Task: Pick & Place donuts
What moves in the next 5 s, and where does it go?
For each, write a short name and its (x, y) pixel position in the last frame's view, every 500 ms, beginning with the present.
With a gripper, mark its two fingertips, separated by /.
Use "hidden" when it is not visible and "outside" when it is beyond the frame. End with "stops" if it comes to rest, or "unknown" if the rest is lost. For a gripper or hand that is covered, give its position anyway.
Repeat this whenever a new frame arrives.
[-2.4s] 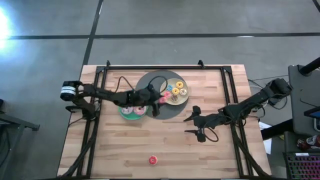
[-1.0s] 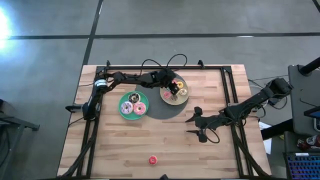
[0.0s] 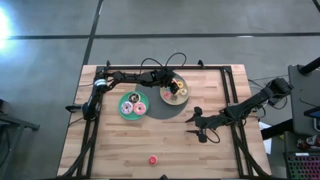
robot's left gripper: (172, 79)/(176, 84) (171, 82)/(174, 87) (165, 100)/(166, 108) (147, 113)/(148, 120) (141, 120)/(142, 128) stops
robot's right gripper: (186, 131)/(185, 123) (186, 131)/(185, 123) (183, 136)/(181, 127) (170, 146)/(168, 137) (158, 162)/(154, 151) (155, 167)/(150, 157) (154, 167)/(149, 156) (154, 167)/(148, 156) (155, 167)/(150, 156) (155, 166)/(150, 156) (154, 164)/(150, 157)

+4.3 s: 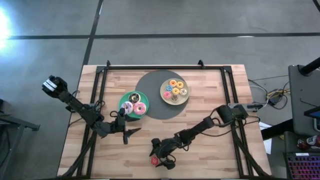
small red donut: (154, 161) (154, 160) (154, 159) (155, 156) (157, 148) (166, 126) (175, 106) (179, 99) (181, 97) stops
robot's left gripper: (139, 120)/(141, 128) (139, 120)/(141, 128) (139, 120)/(141, 128) (137, 118)/(139, 126) (138, 112)/(139, 120) (134, 106)/(136, 114) stops
robot's right gripper: (155, 167)/(150, 156) (155, 165)/(150, 156) (154, 164)/(151, 157) (156, 160)/(152, 154) (157, 153)/(153, 146) (164, 132)/(162, 125) (173, 109)/(174, 102) (178, 100)/(180, 95) stops

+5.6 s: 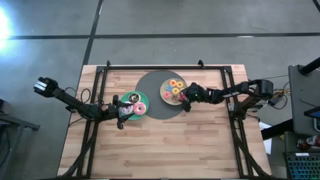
robot's left gripper: (133, 105)/(135, 112) (134, 104)/(135, 112) (135, 100)/(137, 108) (132, 99)/(133, 106) (127, 95)/(129, 103) (125, 94)/(126, 102) (122, 94)/(124, 101) (123, 95)/(125, 103) stops
robot's right gripper: (178, 100)/(182, 93) (180, 97)/(184, 88) (190, 103)/(192, 92) (196, 109)/(196, 98) (198, 112)/(197, 101) (200, 113)/(199, 102) (202, 112)/(201, 100) (202, 113)/(201, 102) stops

